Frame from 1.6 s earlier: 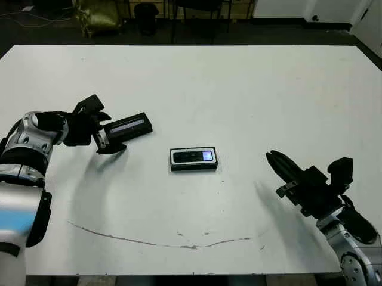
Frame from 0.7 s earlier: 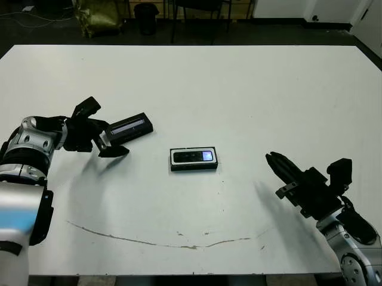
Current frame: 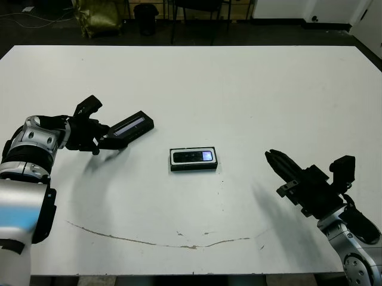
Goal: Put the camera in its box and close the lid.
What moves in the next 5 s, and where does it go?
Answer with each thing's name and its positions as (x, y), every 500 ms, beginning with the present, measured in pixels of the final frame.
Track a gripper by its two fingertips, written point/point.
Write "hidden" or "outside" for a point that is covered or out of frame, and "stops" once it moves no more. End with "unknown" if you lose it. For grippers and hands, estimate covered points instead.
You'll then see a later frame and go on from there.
black box lid with window: (131, 129) (150, 114) (171, 109) (192, 139) (194, 142) (191, 145) (192, 147) (193, 148) (194, 149) (195, 149) (197, 151)
left gripper: (115, 130)/(128, 144) (133, 112)/(143, 131) (152, 103)/(159, 127) (175, 129)/(175, 150) (177, 133)/(178, 153) (174, 136)/(175, 156) (175, 139)/(177, 159) (176, 140)/(179, 160) (177, 142)/(180, 161) (178, 143)/(182, 162) (180, 144)/(183, 163)

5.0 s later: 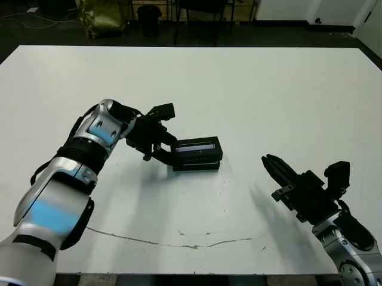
black box lid with window: (197, 151) (198, 151) (199, 153) (200, 153) (205, 154) (215, 157) (207, 155) (198, 155) (200, 150) stops
left gripper: (180, 144)/(183, 163) (181, 144)/(183, 164) (182, 144)/(183, 164) (183, 144)/(184, 164) (190, 143)/(187, 165) (201, 144)/(196, 166) (191, 144)/(189, 165) (182, 144)/(181, 166) (185, 138)/(183, 161) stops

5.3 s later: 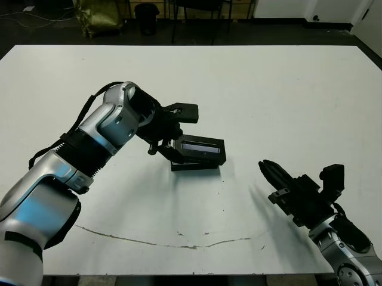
left gripper: (185, 138)/(182, 161) (185, 140)/(182, 163) (186, 142)/(182, 164) (183, 142)/(180, 165) (181, 142)/(179, 165) (179, 143)/(178, 166) (179, 144)/(178, 167) (180, 144)/(179, 168) (180, 145)/(179, 168) stops

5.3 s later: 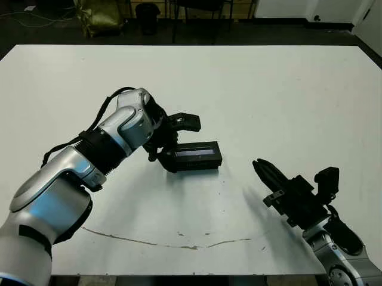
left gripper: (178, 144)/(176, 172) (180, 143)/(176, 176) (179, 133)/(177, 168) (178, 123)/(178, 161) (169, 119)/(171, 158) (164, 97)/(188, 127) (200, 115)/(209, 120) (196, 134)/(201, 135) (187, 142)/(192, 143) (182, 145)/(186, 146) (153, 143)/(157, 143)

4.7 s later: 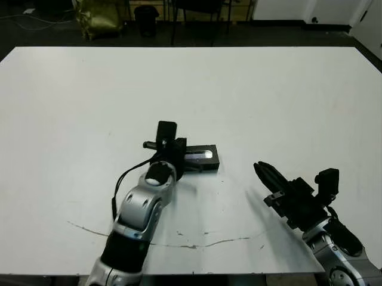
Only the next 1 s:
left gripper: (181, 145)/(185, 146) (134, 141)/(138, 142) (86, 137)/(91, 137)
right gripper: (254, 164)/(259, 161) (258, 160)/(263, 158) (262, 155)/(268, 154)

